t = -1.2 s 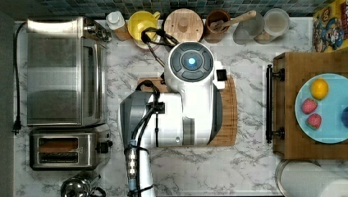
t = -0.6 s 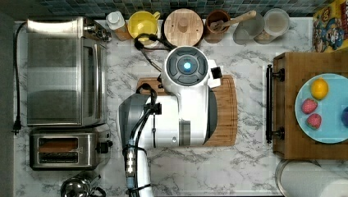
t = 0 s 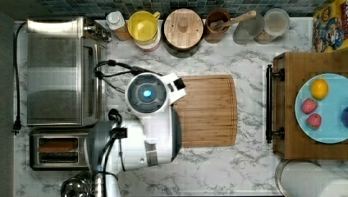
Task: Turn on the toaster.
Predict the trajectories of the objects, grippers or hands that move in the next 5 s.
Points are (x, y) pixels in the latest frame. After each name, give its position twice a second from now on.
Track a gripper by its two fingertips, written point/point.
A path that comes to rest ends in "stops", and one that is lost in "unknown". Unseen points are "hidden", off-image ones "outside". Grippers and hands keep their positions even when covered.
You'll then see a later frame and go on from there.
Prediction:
gripper: (152, 103)/(147, 102) (124, 117)/(119, 116) (116, 138)/(111, 138) (106, 146)/(101, 146) (109, 146)/(104, 147) (109, 154)/(104, 154) (108, 149)/(103, 150) (105, 147)/(101, 147) (112, 145)/(107, 146) (112, 143)/(108, 143) (111, 142)/(107, 142)

